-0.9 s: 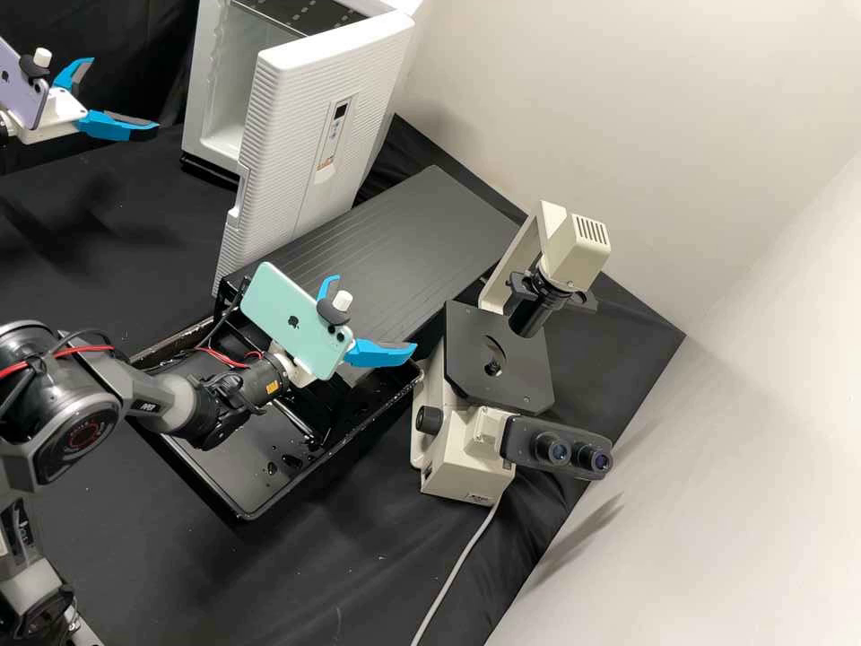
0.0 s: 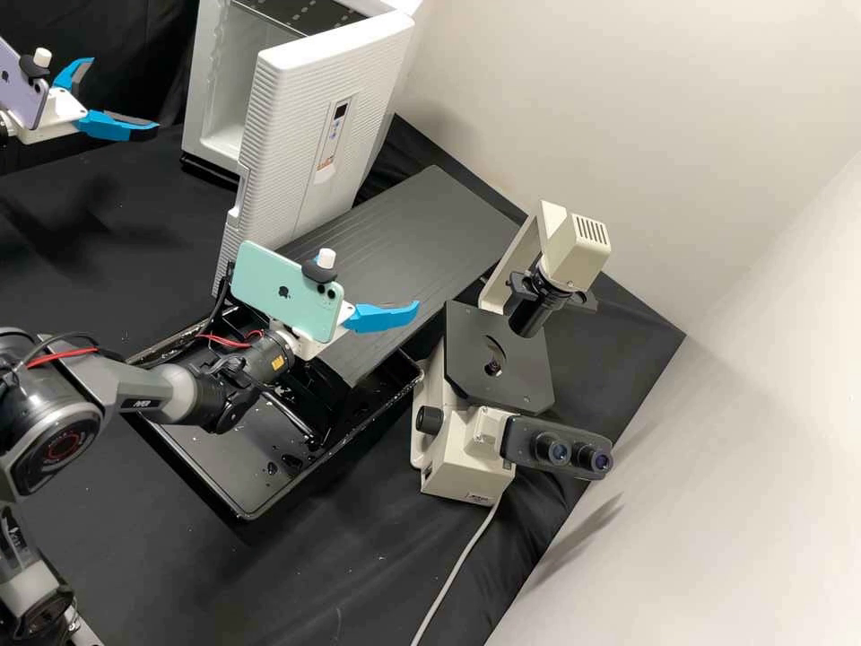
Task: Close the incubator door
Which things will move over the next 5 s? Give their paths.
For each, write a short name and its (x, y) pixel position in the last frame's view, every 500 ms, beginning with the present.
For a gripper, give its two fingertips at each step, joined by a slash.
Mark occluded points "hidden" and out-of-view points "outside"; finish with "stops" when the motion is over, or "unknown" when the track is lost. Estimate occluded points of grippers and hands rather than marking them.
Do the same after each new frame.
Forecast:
white ribbed incubator door: (311, 145) (311, 145) (311, 145) (309, 144) (309, 144) (309, 144) (309, 144) (309, 144) (298, 134) (278, 114) (275, 97)
robot's right gripper: (416, 311)/(328, 259) (403, 274)/(312, 221) (401, 227)/(305, 173) (378, 194)/(278, 146) (385, 206)/(289, 157) (435, 216)/(346, 159) (445, 198)/(358, 147) (443, 198)/(361, 156) (431, 149)/(345, 110) (405, 102)/(312, 69) (399, 98)/(306, 73)

